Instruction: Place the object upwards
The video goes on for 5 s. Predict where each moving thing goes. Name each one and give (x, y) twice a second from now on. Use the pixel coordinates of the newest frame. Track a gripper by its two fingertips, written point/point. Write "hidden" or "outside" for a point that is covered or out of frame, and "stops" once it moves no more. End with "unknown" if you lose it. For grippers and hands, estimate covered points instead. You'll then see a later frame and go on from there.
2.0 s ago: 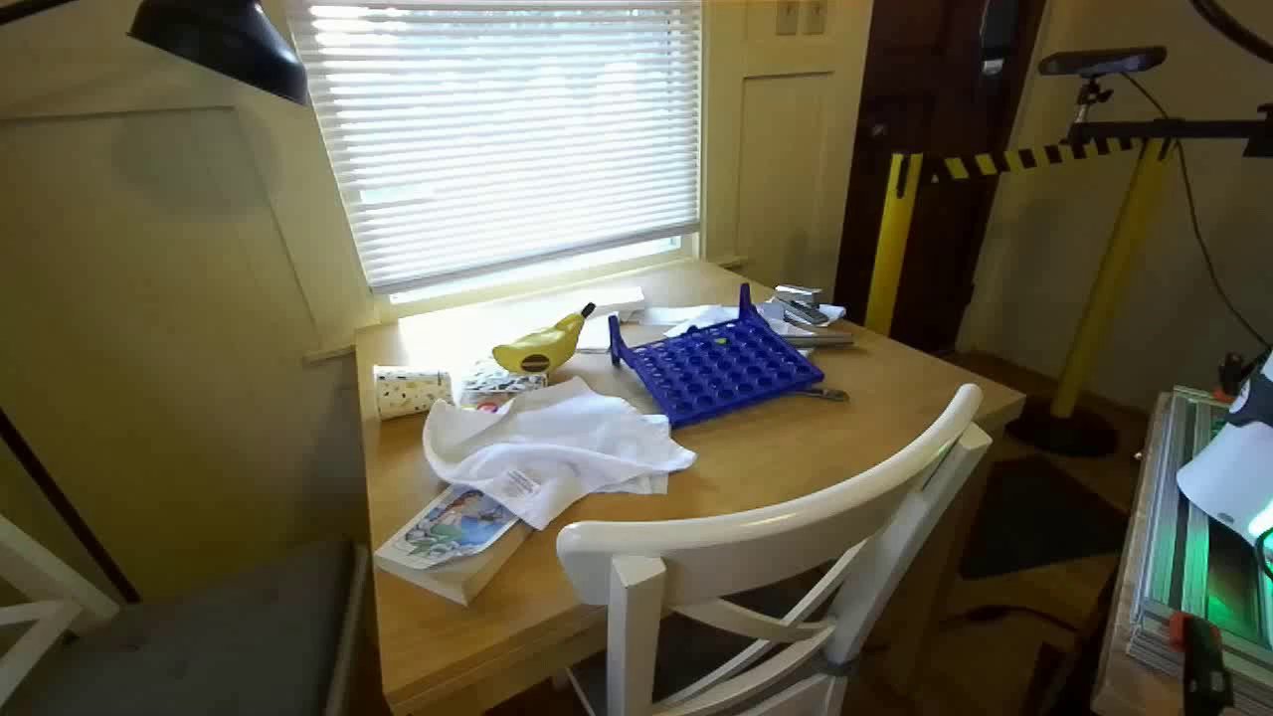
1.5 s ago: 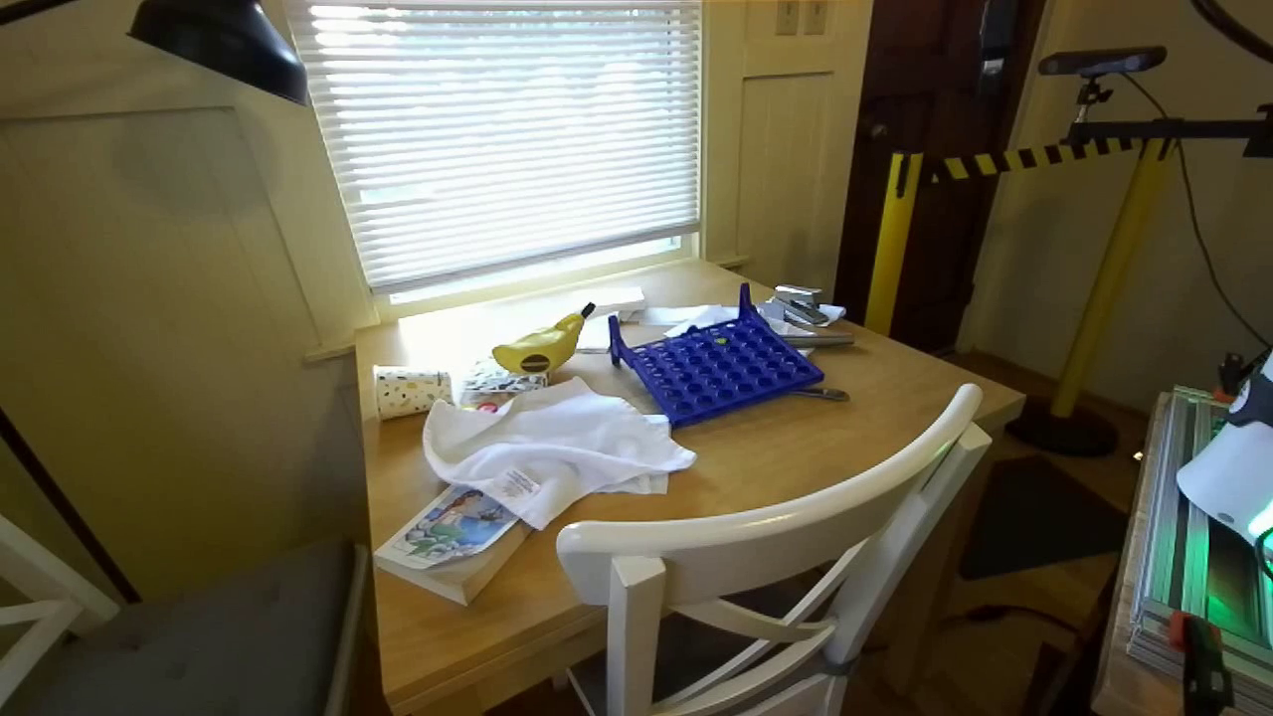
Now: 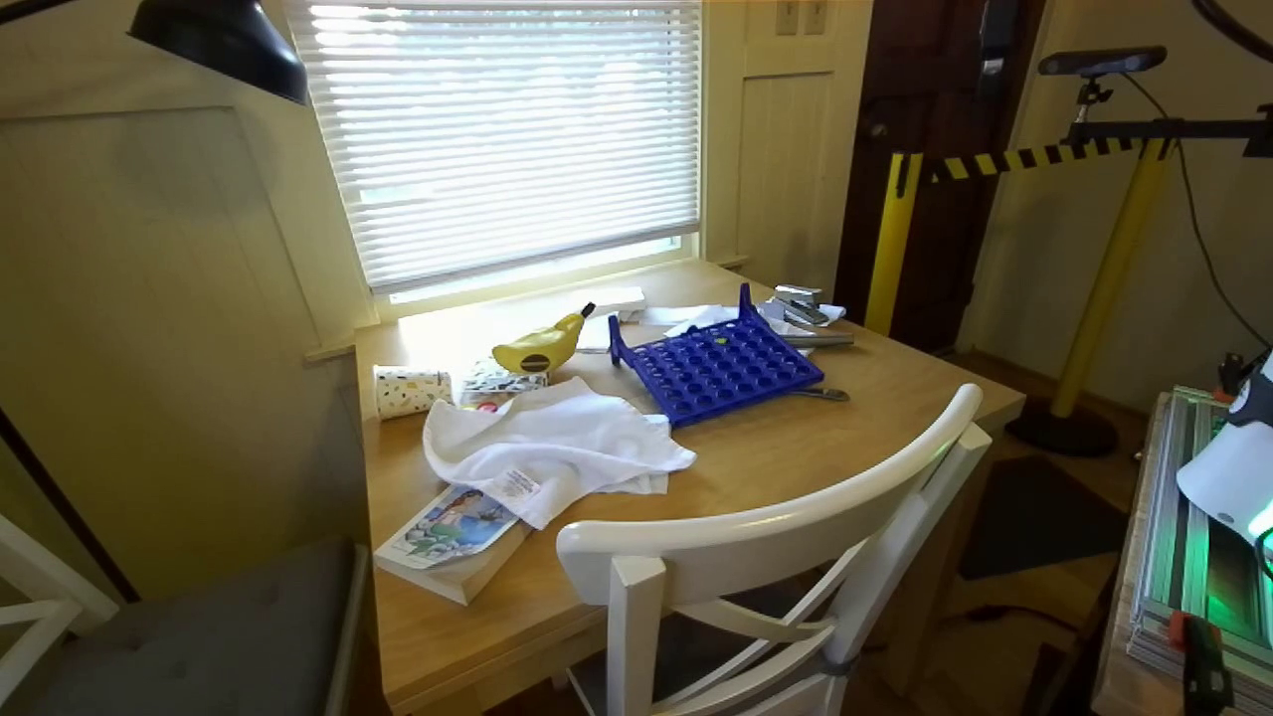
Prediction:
gripper: (991, 90)/(987, 97) (1000, 127)/(995, 125) (1020, 170)/(1001, 175) (1032, 179)/(1008, 189) (1048, 234)/(1017, 237) (993, 231)/(949, 237) (986, 251)/(941, 259) (935, 292)/(891, 299) (896, 343)/(853, 354) (886, 350)/(842, 360) (863, 348)/(816, 349)

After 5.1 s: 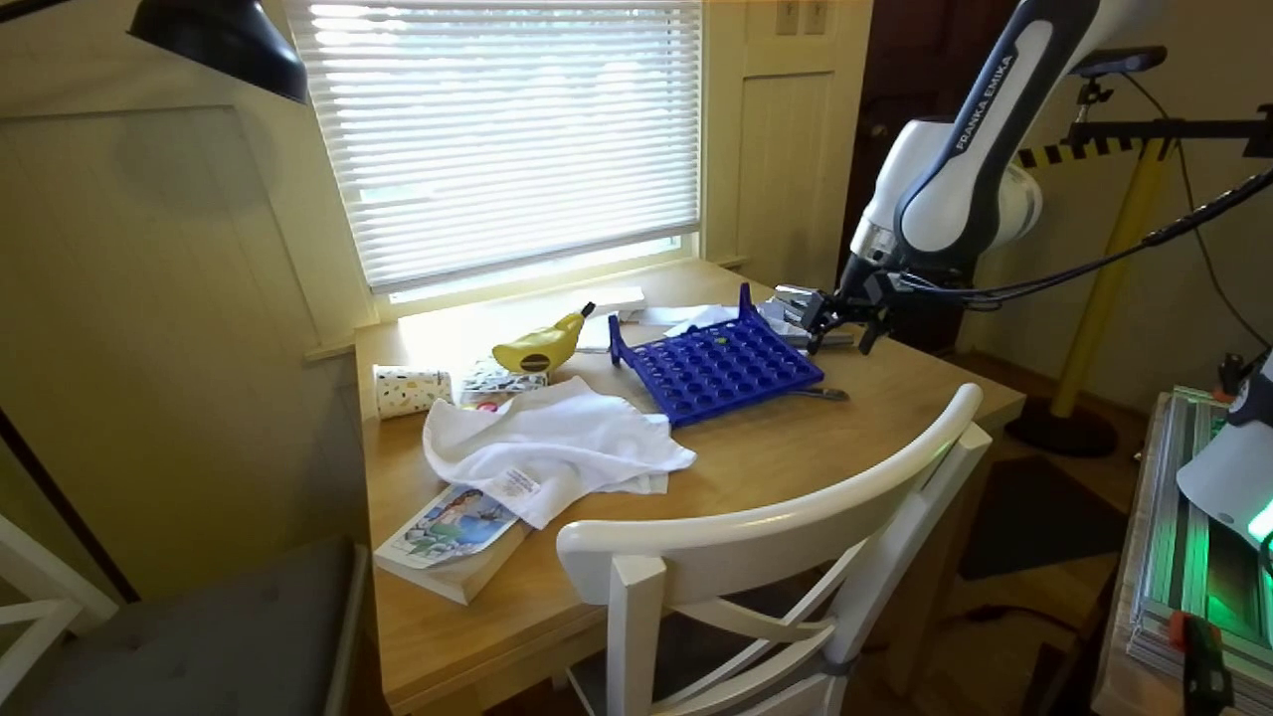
gripper: (859, 352)/(811, 353) (840, 365)/(795, 364) (833, 371)/(794, 370) (833, 367)/(789, 365) (845, 367)/(800, 366) (847, 371)/(803, 370) (847, 371)/(806, 370) (842, 372)/(804, 370) (838, 373)/(797, 371) (834, 372)/(792, 369) (828, 381)/(795, 379)

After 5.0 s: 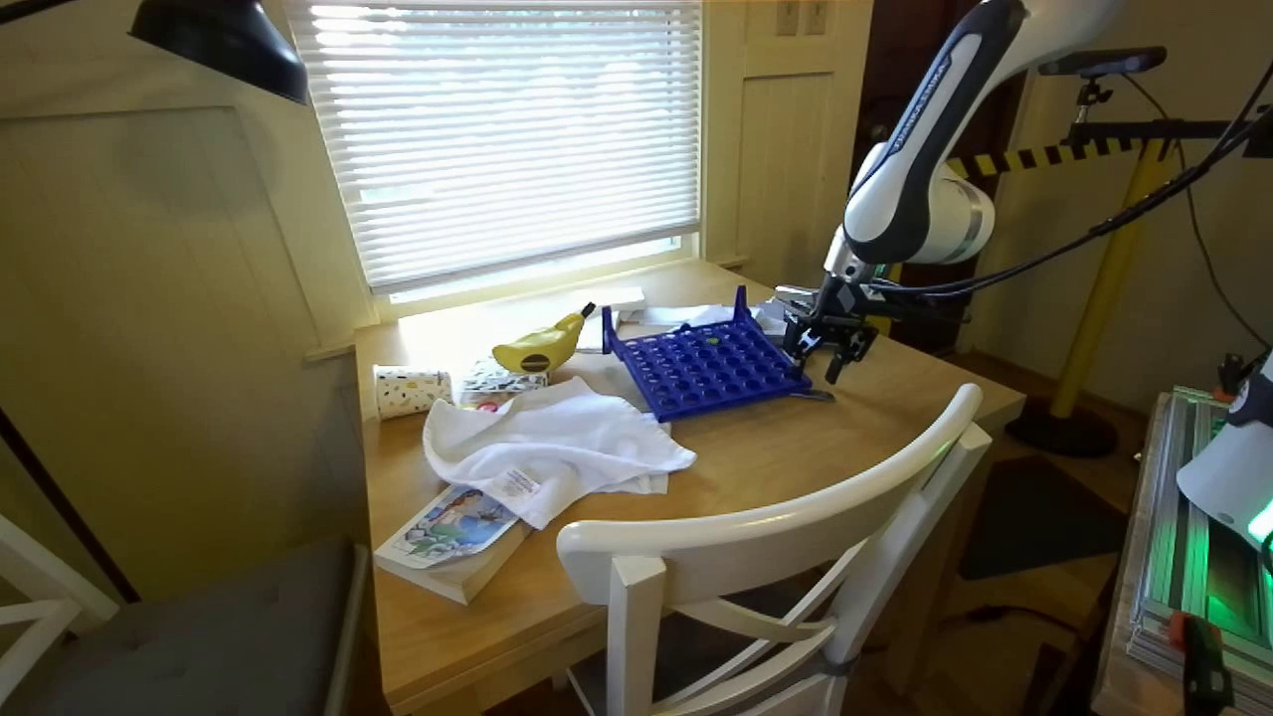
gripper: (828, 381)/(795, 379) (812, 382)/(806, 382) (797, 346)/(796, 345) (808, 297)/(801, 294) (824, 305)/(796, 294) (835, 315)/(788, 293) (849, 336)/(804, 316) (835, 333)/(792, 309) (821, 347)/(783, 321) (822, 362)/(784, 337) (812, 368)/(776, 342)

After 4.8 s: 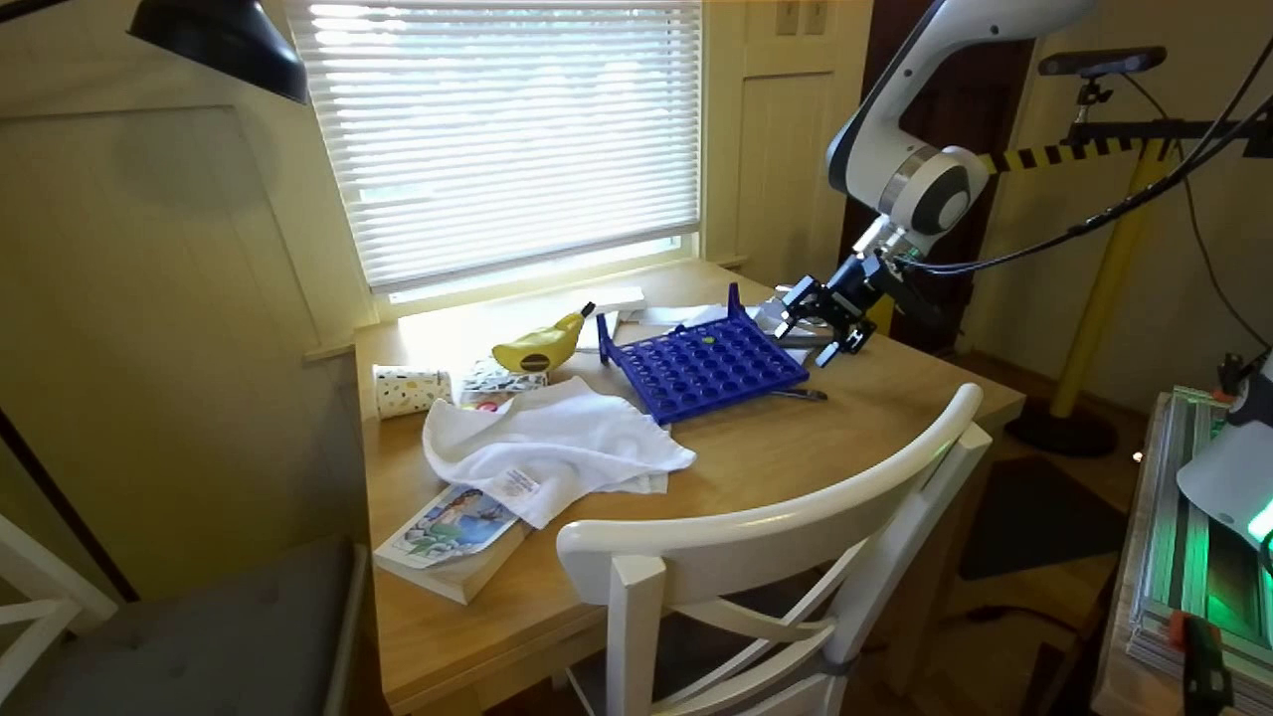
blue Connect Four grid: (702, 364) (702, 364) (702, 364) (685, 358) (668, 346) (660, 318) (660, 308) (650, 270) (640, 231) (636, 247) (631, 265)
gripper: (820, 366)/(782, 340) (807, 374)/(772, 348) (798, 383)/(768, 360) (773, 375)/(762, 364) (755, 359)/(748, 349) (749, 316)/(745, 304) (749, 301)/(746, 290) (733, 266)/(730, 255) (710, 217)/(708, 208) (701, 227)/(698, 219) (697, 234)/(694, 228)

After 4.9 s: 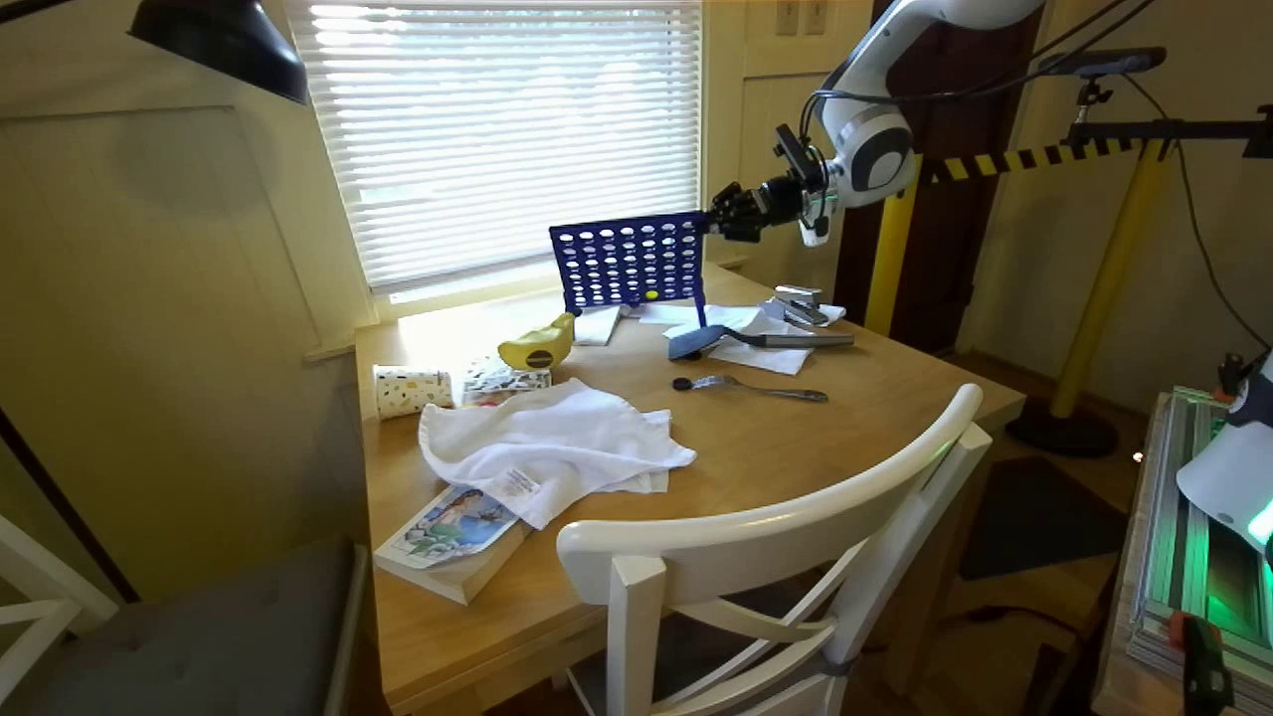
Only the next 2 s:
gripper: (697, 234)/(694, 227) (701, 236)/(698, 230) (709, 227)/(707, 223) (716, 239)/(710, 225) (715, 236)/(704, 202)

